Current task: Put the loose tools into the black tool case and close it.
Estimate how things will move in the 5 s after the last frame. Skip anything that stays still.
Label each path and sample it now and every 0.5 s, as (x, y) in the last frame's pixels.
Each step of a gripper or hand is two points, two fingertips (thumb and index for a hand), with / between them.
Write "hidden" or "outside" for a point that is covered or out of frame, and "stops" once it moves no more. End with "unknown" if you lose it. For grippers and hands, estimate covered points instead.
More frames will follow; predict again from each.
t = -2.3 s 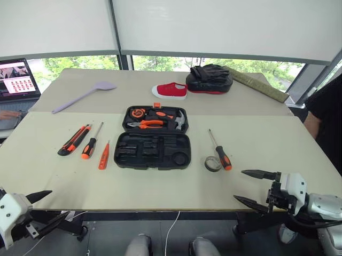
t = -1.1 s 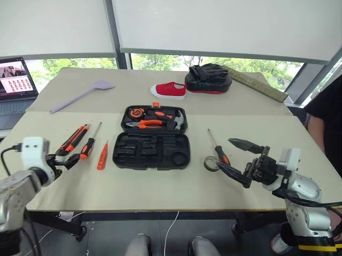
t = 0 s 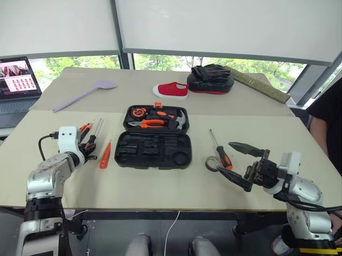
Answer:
black and orange screwdriver: (92, 139) (144, 128) (144, 135) (144, 137) (145, 137) (146, 137) (147, 138) (147, 139) (146, 139) stops
left gripper: (88, 144)/(96, 145) (135, 128)/(135, 135) (136, 133)/(135, 139) (137, 135)/(136, 140) (140, 128)/(139, 133) (145, 127)/(146, 131) (150, 134)/(150, 136) (151, 133)/(151, 137) (155, 134)/(155, 137) (156, 136)/(156, 139) (131, 142)/(134, 156)
right gripper: (228, 143)/(217, 167) (246, 137)/(235, 161) (245, 141)/(233, 165) (243, 143)/(231, 167) (241, 145)/(229, 168) (240, 147)/(228, 169) (238, 148)/(225, 170) (236, 149)/(223, 171) (235, 149)/(223, 170) (236, 150)/(223, 171) (257, 162)/(240, 178)

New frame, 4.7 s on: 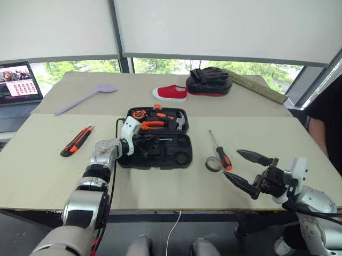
black and orange screwdriver: (144, 139) (143, 139) (144, 138) (144, 138) (142, 138) (133, 139) (137, 138) (136, 138) (133, 139) stops
black and orange screwdriver: (222, 153) (221, 153) (223, 152) (223, 151) (224, 149) (172, 123) (159, 140) (158, 141) (157, 144) stops
orange voltage tester pen: hidden (106, 157) (106, 157) (106, 156) (104, 157) (96, 160) (100, 157) (99, 158) (97, 159) stops
orange and black utility knife: (77, 141) (75, 141) (75, 140) (75, 140) (72, 141) (64, 145) (68, 142) (66, 143) (64, 144) stops
roll of black tape: (214, 164) (213, 164) (214, 164) (215, 164) (213, 163) (205, 161) (208, 162) (207, 161) (206, 161) stops
left gripper: (155, 137)/(155, 139) (115, 146)/(120, 168) (120, 151)/(124, 175) (123, 155)/(128, 179) (125, 157)/(129, 182) (104, 143)/(120, 158) (91, 155)/(109, 168) (91, 155)/(109, 169) (91, 155)/(109, 168) (91, 155)/(110, 168) (91, 159)/(110, 171)
right gripper: (236, 150)/(223, 172) (271, 170)/(251, 182) (238, 156)/(230, 163) (216, 153)/(215, 156) (222, 150)/(221, 154) (180, 125)/(183, 130) (163, 137)/(164, 142) (161, 139)/(161, 143) (156, 142)/(157, 145) (151, 142)/(151, 145) (146, 145)/(146, 147)

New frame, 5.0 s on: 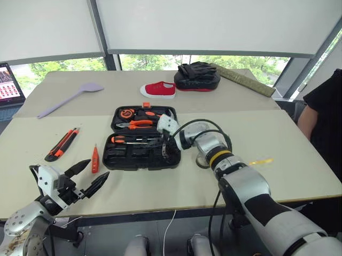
black and orange screwdriver: (132, 140) (130, 140) (130, 141) (130, 141) (132, 140) (134, 140) (136, 139) (137, 139) (137, 138) stops
orange voltage tester pen: (95, 159) (94, 161) (93, 161) (93, 161) (95, 160) (97, 159) (99, 157) (111, 150) (129, 142) (131, 146) (133, 147)
orange and black utility knife: (62, 145) (60, 146) (60, 146) (59, 146) (62, 145) (64, 144) (67, 142) (68, 142) (69, 141) (71, 140) (73, 140)
roll of black tape: (204, 161) (203, 161) (203, 162) (203, 162) (204, 162) (205, 163) (207, 163) (207, 163) (208, 163) stops
left gripper: (91, 159)/(110, 171) (90, 158)/(109, 170) (61, 171)/(84, 178) (33, 184)/(59, 187) (33, 191)/(56, 189) (64, 176)/(80, 174) (95, 162)/(104, 159) (107, 152)/(111, 154) (124, 140)/(124, 147) (125, 143)/(126, 150) (127, 143)/(126, 150)
right gripper: (146, 145)/(146, 147) (151, 138)/(152, 141) (161, 131)/(161, 142) (171, 125)/(171, 144) (184, 133)/(183, 157) (186, 132)/(184, 159) (188, 132)/(186, 161) (195, 133)/(193, 161) (205, 134)/(202, 161) (207, 136)/(203, 164) (206, 136)/(202, 164)

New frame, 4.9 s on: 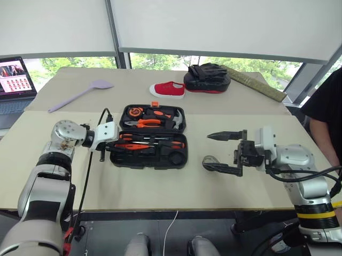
left gripper: (127, 142)/(126, 150) (128, 143)/(127, 150) (130, 140)/(128, 153) (131, 136)/(131, 144) (135, 141)/(135, 145) (138, 139)/(138, 143) (139, 140)/(139, 143) (139, 146)/(139, 149) (139, 143)/(139, 146) (138, 141)/(138, 144) (69, 157)/(89, 160)
right gripper: (206, 137)/(203, 164) (203, 136)/(200, 164) (201, 137)/(200, 164) (202, 141)/(200, 167) (203, 145)/(200, 171) (203, 146)/(200, 173) (203, 145)/(200, 171) (203, 144)/(199, 170) (203, 144)/(199, 169) (203, 146)/(199, 172) (204, 141)/(197, 168)

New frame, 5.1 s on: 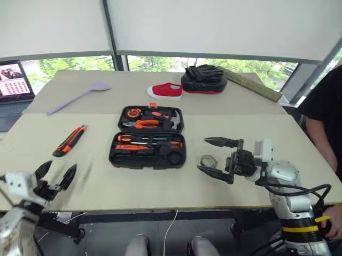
orange and black utility knife: (70, 141) (71, 141) (75, 142) (100, 148) (125, 153) (141, 156) (141, 157) (142, 158) (144, 158) (146, 159) (145, 162)
left gripper: (52, 161)/(76, 164) (56, 154)/(67, 157) (73, 139)/(77, 145) (95, 145)/(99, 153) (118, 152)/(122, 161) (132, 154)/(136, 165) (134, 147)/(139, 163) (137, 142)/(141, 162) (150, 153)/(147, 156) (150, 153)/(149, 156) (152, 154)/(151, 157)
right gripper: (204, 139)/(197, 166) (196, 136)/(188, 163) (190, 133)/(181, 159) (201, 136)/(192, 163) (211, 140)/(203, 167) (218, 144)/(210, 170) (218, 145)/(210, 171) (218, 146)/(210, 171) (219, 142)/(208, 164) (220, 145)/(208, 166) (220, 146)/(208, 167)
human hand on the right: (323, 226)/(327, 237) (323, 228)/(326, 238) (321, 221)/(324, 231) (318, 192)/(322, 201) (315, 162)/(319, 171) (314, 144)/(319, 153) (320, 145)/(325, 157) (325, 147)/(330, 161) (330, 153)/(333, 166) (324, 158)/(328, 165) (325, 162)/(330, 168)

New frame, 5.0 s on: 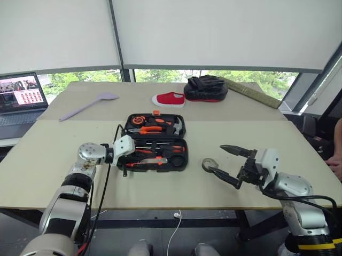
black and orange screwdriver: (142, 142) (139, 142) stops
orange voltage tester pen: (136, 151) (133, 151) stops
orange and black utility knife: (145, 162) (142, 162) stops
roll of black tape: (210, 165) (209, 165) (208, 165) (209, 165) (211, 166) (194, 165) (176, 159) (174, 160) stops
left gripper: (152, 154)/(151, 157) (146, 155)/(145, 158) (117, 168)/(119, 187) (119, 171)/(123, 199) (129, 169)/(134, 196) (128, 171)/(134, 198) (122, 169)/(130, 194) (116, 165)/(126, 189) (102, 148)/(116, 167) (100, 151)/(113, 170) (80, 141)/(97, 153)
right gripper: (220, 146)/(208, 167) (226, 147)/(215, 167) (259, 171)/(247, 191) (229, 162)/(224, 184) (206, 163)/(203, 179) (193, 166)/(191, 172) (175, 161)/(172, 167) (173, 157)/(171, 165) (175, 151)/(174, 161) (170, 154)/(169, 159) (182, 137)/(183, 138)
human hand on the right: (325, 162)/(330, 168) (325, 158)/(328, 164) (321, 145)/(322, 153) (313, 140)/(317, 150) (322, 148)/(326, 156) (314, 143)/(319, 151) outside outside (306, 135)/(311, 143) (309, 138)/(313, 145) (310, 139)/(314, 146)

